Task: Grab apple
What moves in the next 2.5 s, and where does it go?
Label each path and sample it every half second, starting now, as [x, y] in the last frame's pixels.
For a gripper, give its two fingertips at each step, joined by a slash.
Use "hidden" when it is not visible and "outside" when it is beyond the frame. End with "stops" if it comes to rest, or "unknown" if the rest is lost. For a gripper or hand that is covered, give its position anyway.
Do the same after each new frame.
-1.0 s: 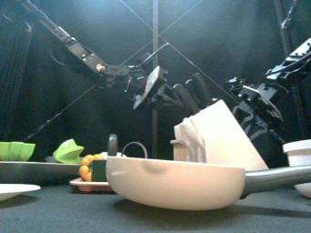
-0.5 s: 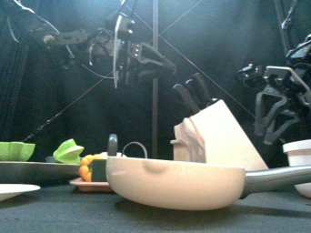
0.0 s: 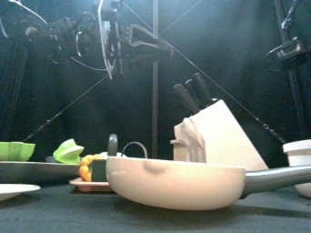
left gripper: [173, 49]/[171, 55] [169, 53]/[168, 59] [169, 54]/[167, 61] [167, 54]/[165, 61] [160, 53]/[158, 60] [147, 51]/[146, 58]

